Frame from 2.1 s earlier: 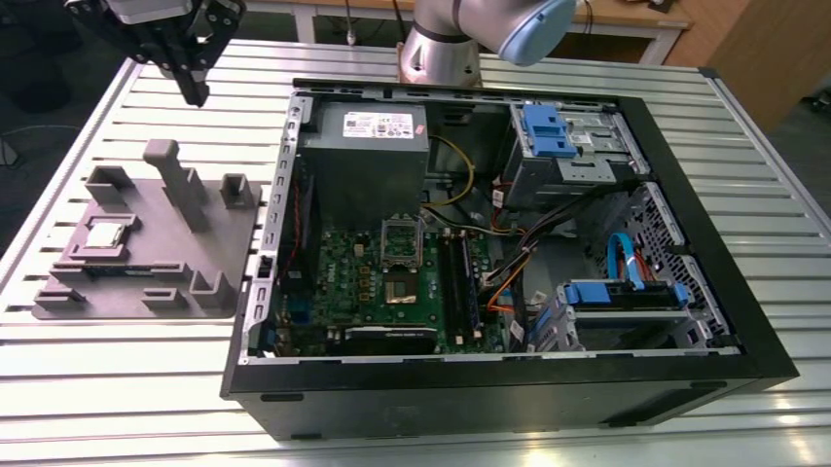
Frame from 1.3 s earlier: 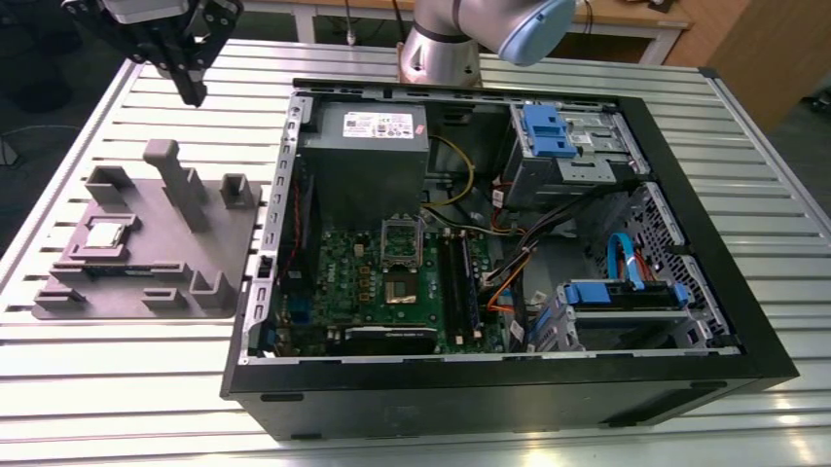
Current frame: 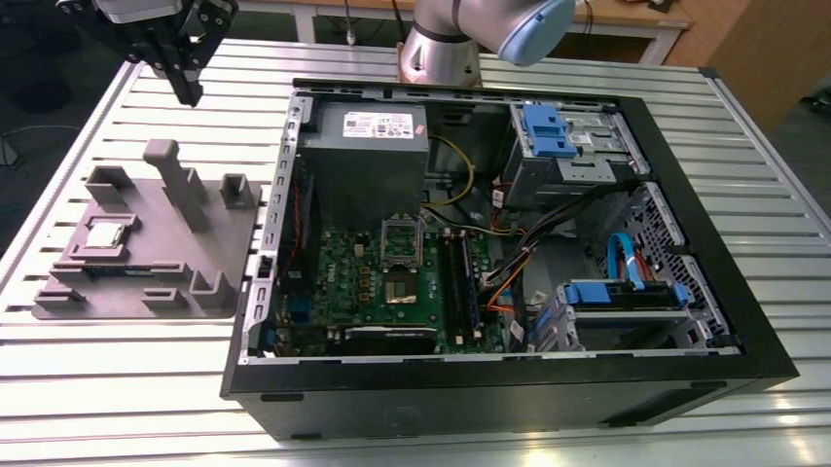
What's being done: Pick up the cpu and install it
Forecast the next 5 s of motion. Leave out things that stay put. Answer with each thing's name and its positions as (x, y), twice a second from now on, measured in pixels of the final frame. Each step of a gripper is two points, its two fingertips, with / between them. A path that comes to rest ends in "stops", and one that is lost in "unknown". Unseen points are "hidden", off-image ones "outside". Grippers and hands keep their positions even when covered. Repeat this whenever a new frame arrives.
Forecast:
gripper: (196, 109)/(195, 109) (194, 109)/(193, 109) (192, 109)/(192, 109) (191, 109)/(191, 109) (190, 109)/(189, 109) (188, 109)/(187, 109) (186, 109)/(186, 109) (185, 109)/(184, 109) stops

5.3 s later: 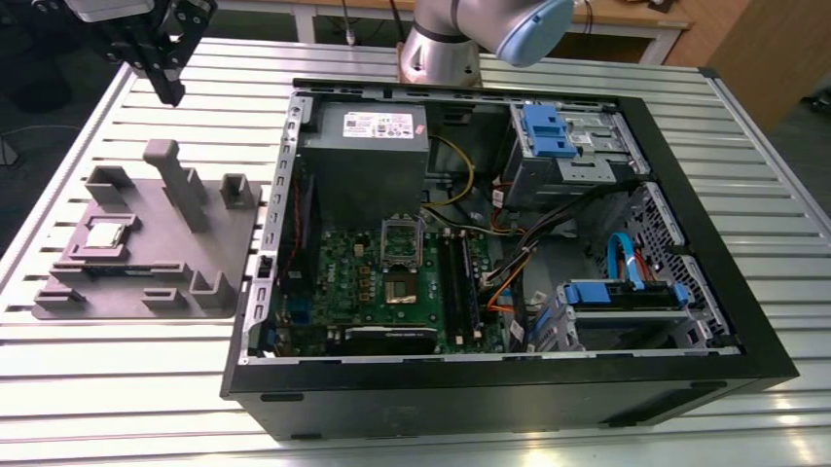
gripper: (177, 109)/(176, 109) (172, 109)/(172, 109) (169, 109)/(168, 109) (165, 109)/(165, 109) (162, 109)/(162, 109) (160, 109)/(159, 109) (157, 109)/(156, 109) (155, 109)/(154, 109) (152, 109)/(152, 109) stops

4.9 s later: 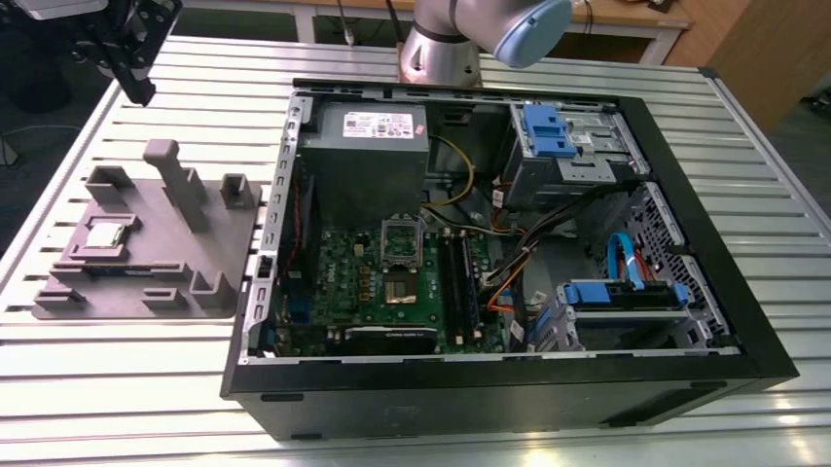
gripper: (148, 109)/(148, 109) (146, 109)/(145, 109) (141, 109)/(140, 109) (133, 109)/(133, 109) (125, 109)/(124, 109) (122, 109)/(121, 109) (119, 110)/(118, 110) (116, 110)/(116, 110) (113, 110)/(113, 110) stops

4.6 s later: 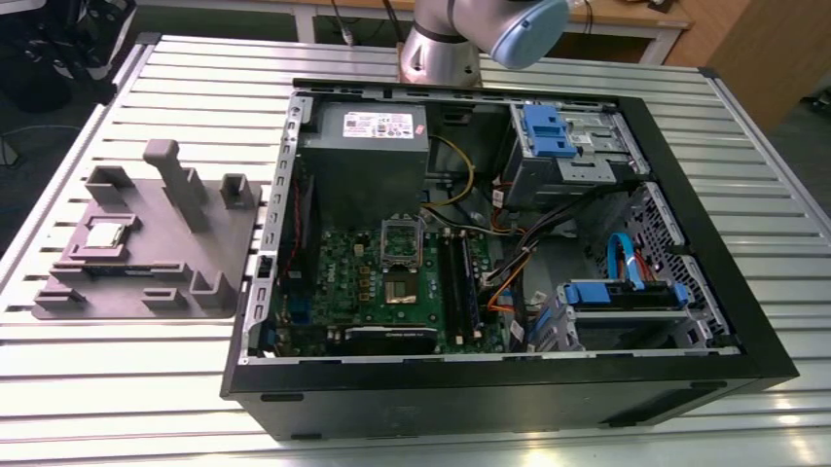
gripper: (110, 110)/(109, 110) (106, 110)/(106, 110) (102, 110)/(102, 110) (98, 110)/(98, 110) (95, 110)/(94, 110) (83, 110)/(83, 110) (69, 111)/(68, 111) (62, 112)/(61, 112) (42, 113)/(41, 113) (16, 113)/(15, 113) (9, 113)/(8, 113)

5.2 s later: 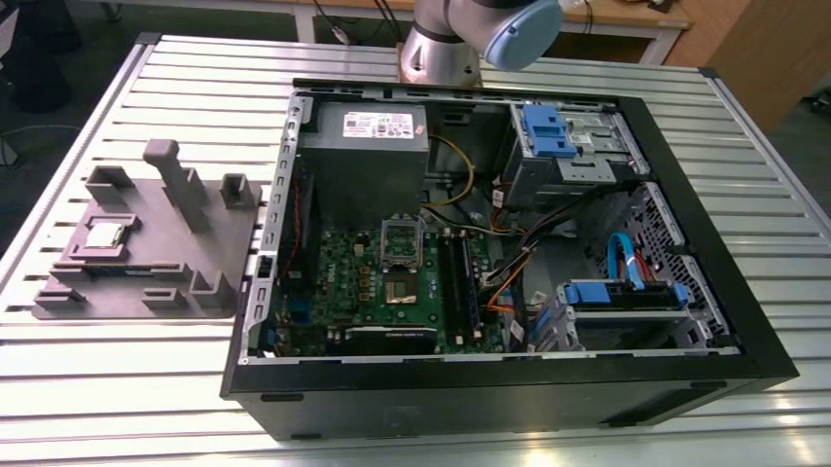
gripper: (9, 113)/(8, 113) (9, 113)/(8, 113) (10, 113)/(8, 113) (20, 114)/outside (30, 113)/outside (37, 112)/outside stops

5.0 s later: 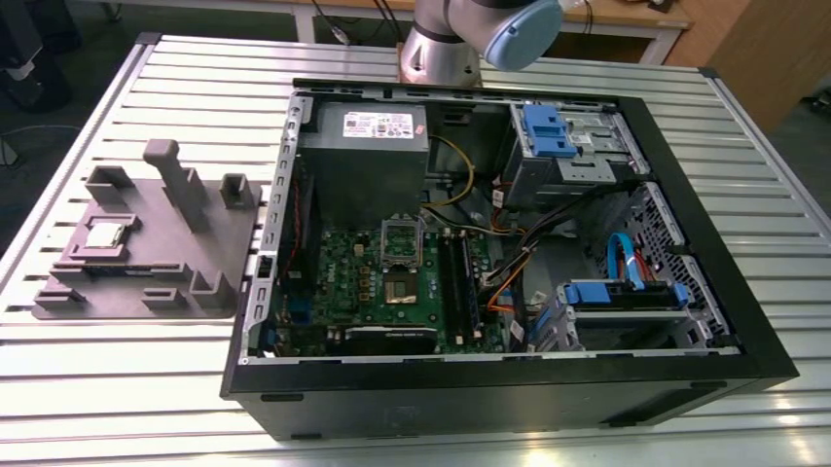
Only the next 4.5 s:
gripper: (38, 113)/outside (38, 113)/outside (38, 113)/outside (39, 118)/outside (42, 122)/outside (44, 124)/outside (46, 129)/outside (50, 136)/outside (56, 141)/outside (61, 148)/(1, 148)

